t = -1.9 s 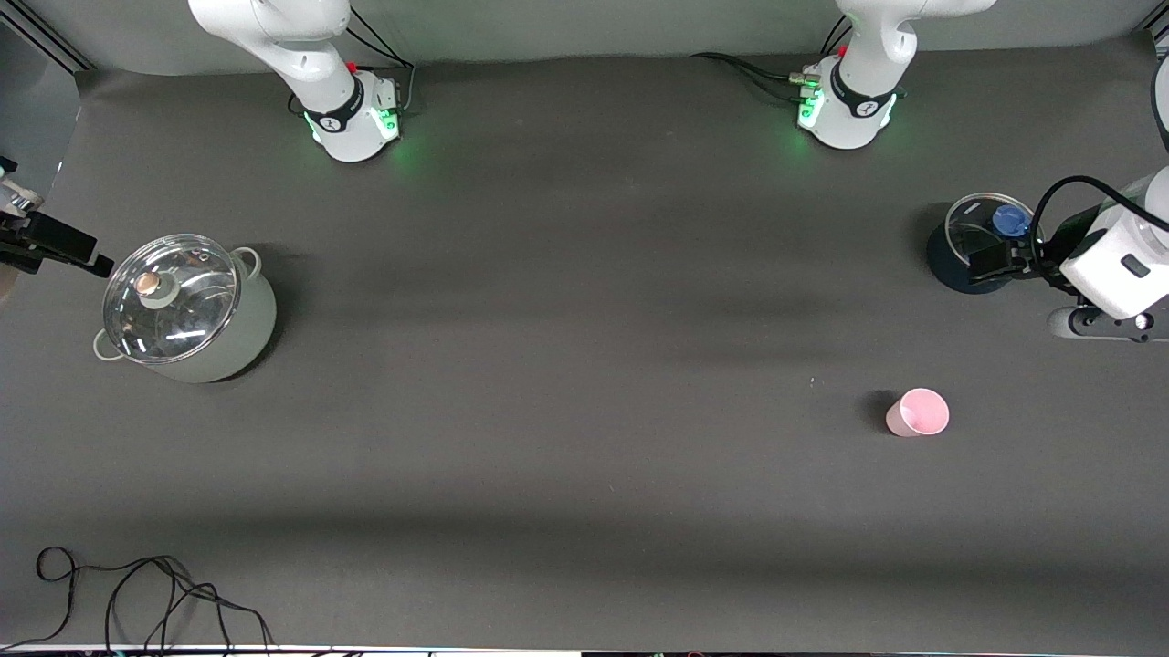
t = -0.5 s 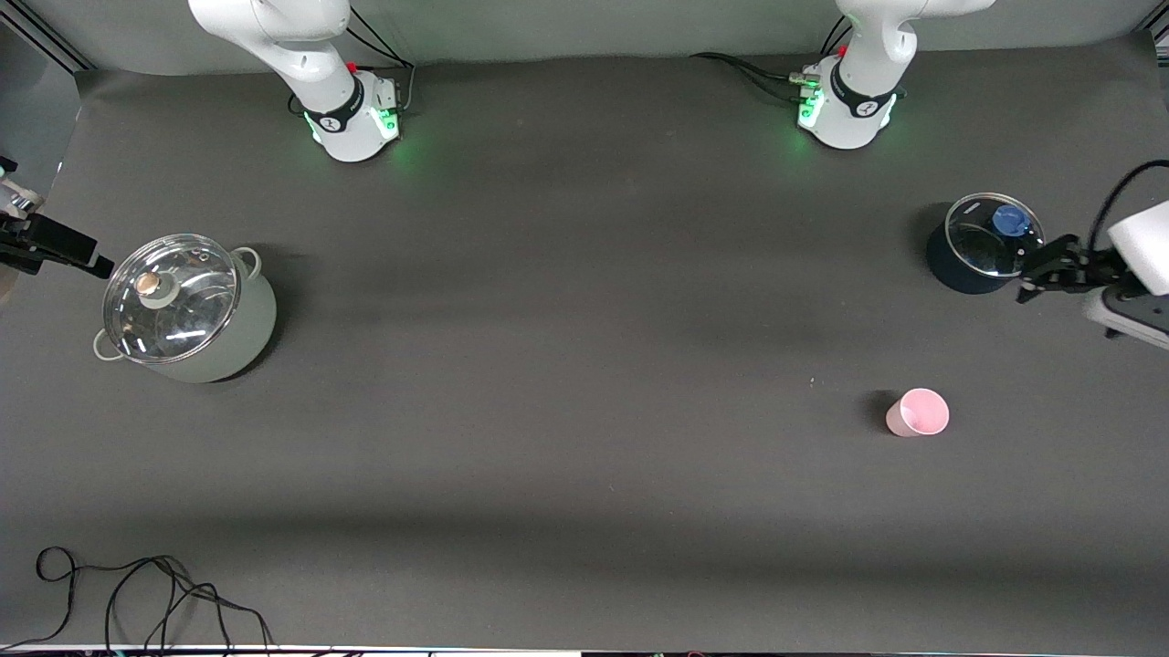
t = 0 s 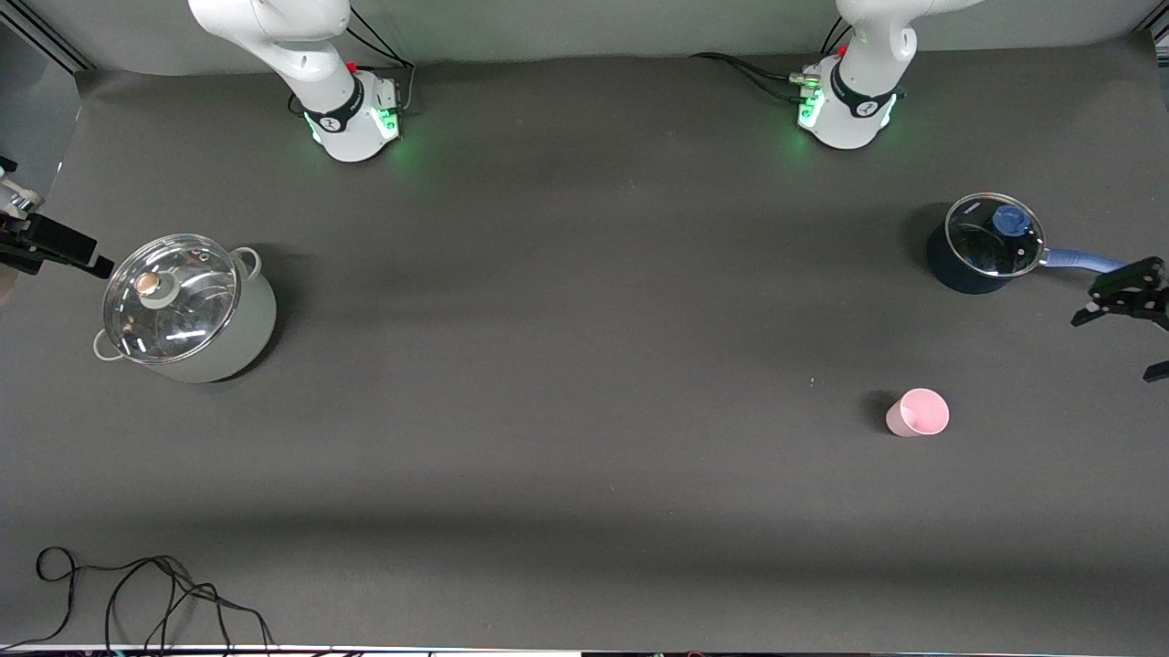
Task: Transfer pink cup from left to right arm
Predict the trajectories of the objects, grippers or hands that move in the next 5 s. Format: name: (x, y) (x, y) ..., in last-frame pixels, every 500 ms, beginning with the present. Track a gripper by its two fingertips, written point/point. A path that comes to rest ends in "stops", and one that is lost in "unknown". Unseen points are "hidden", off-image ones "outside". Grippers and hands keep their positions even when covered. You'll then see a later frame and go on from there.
pink cup: (917, 412) (917, 412) (917, 412) (917, 412) (917, 412) (917, 412) (917, 412) (917, 412) (919, 415) (922, 421) (921, 439)
robot's left gripper: (1077, 324)/(1142, 375) (1084, 341)/(1122, 397) (1032, 365)/(1053, 420) (994, 386)/(1017, 438) (965, 387)/(989, 435) (938, 395)/(962, 442) (911, 399)/(934, 446) (893, 400)/(915, 447) (888, 407)/(905, 441) (895, 412)/(910, 444) (893, 425)/(910, 461)

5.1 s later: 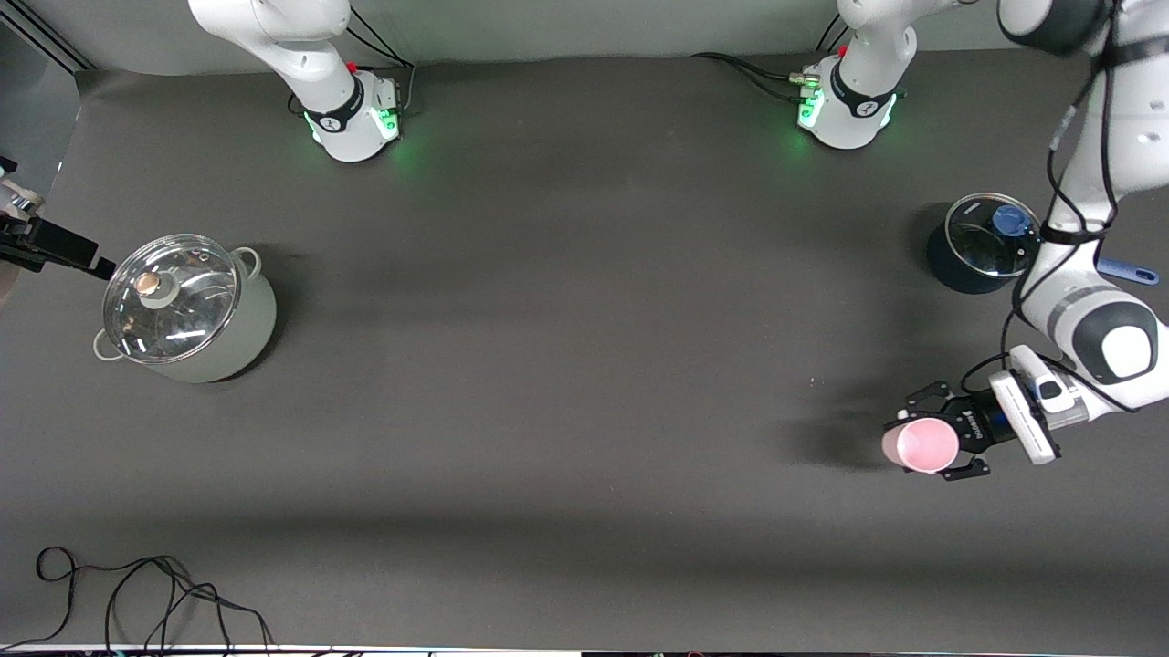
pink cup: (921, 443) (833, 420) (721, 345) (646, 302) (613, 278) (608, 273) (610, 274) (610, 274) (609, 274) (599, 282) (532, 309)
robot's left gripper: (882, 431)/(901, 469) (793, 408)/(816, 447) (688, 334)/(710, 376) (620, 299)/(641, 339) (588, 271)/(610, 311) (588, 272)/(611, 311) (590, 273)/(613, 312) (590, 273)/(613, 313) (588, 272)/(611, 311) (588, 272)/(613, 313) (593, 270)/(629, 324)
robot's right gripper: (47, 264)/(110, 273) (108, 246)/(154, 281) (246, 218)/(272, 273) (365, 164)/(388, 222) (484, 151)/(518, 204) (545, 170)/(578, 221) (560, 203)/(593, 253) (573, 237)/(600, 279) (587, 259)/(591, 264) (585, 260)/(588, 265) (519, 298)/(521, 301)

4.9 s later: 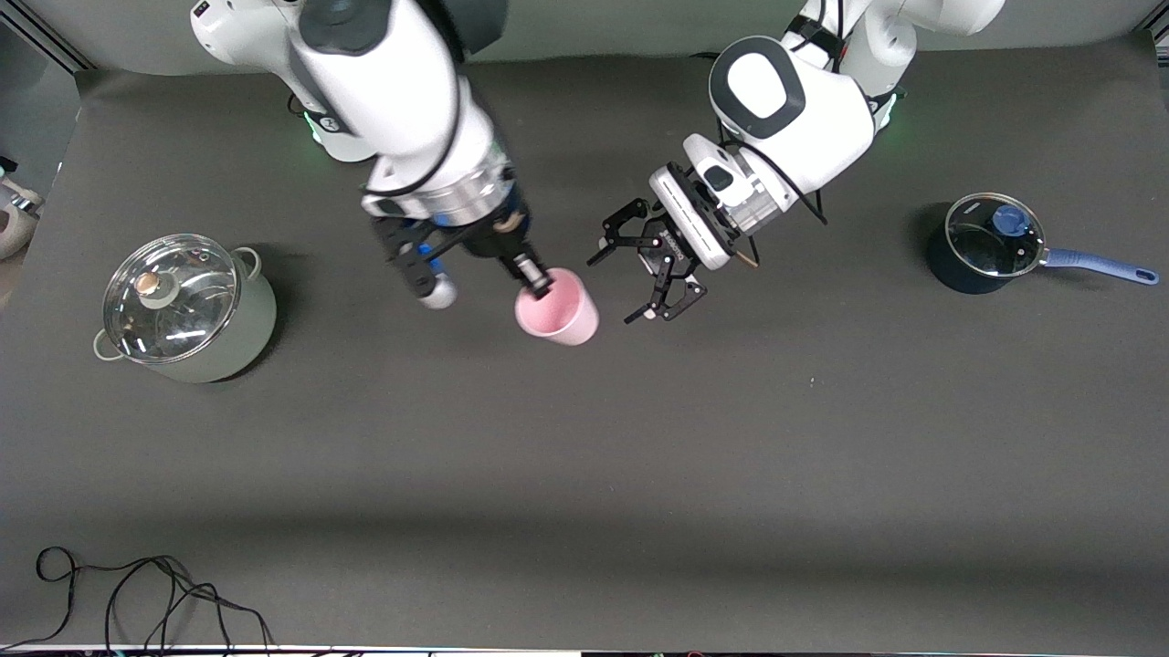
pink cup: (557, 307) (404, 321) (247, 300) (253, 324) (280, 342) (297, 351) (300, 357) stops
robot's left gripper: (590, 267)/(624, 320) (642, 304)/(675, 361) (737, 272)/(754, 326) (855, 249)/(887, 291) (920, 252)/(974, 280) (960, 266)/(1029, 266) (981, 276)/(1055, 283) (976, 286)/(1051, 287) stops
robot's right gripper: (537, 292)/(539, 294) (384, 309)/(387, 311) (212, 295)/(215, 296) (203, 318)/(206, 319) (265, 340)/(267, 340) (284, 360)/(286, 361) (277, 362)/(291, 365) (228, 330)/(272, 336) (153, 260)/(208, 262) (107, 235)/(170, 238) (110, 238)/(173, 240)

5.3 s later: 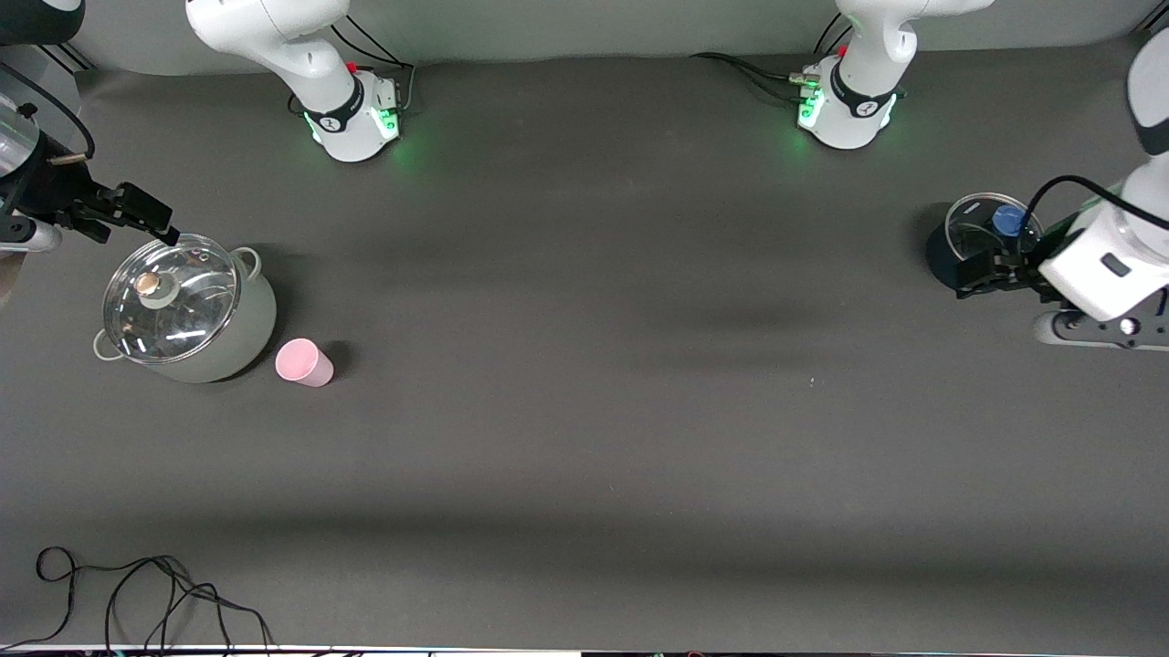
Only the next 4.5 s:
robot's right gripper: (110, 237)/(173, 240) (117, 229)/(186, 234) (123, 235)/(194, 240) (104, 293)/(178, 294) (60, 303)/(138, 302) (60, 301)/(136, 299) (62, 299)/(138, 297) (61, 292)/(136, 290) (60, 290)/(136, 289) (72, 293)/(146, 291)

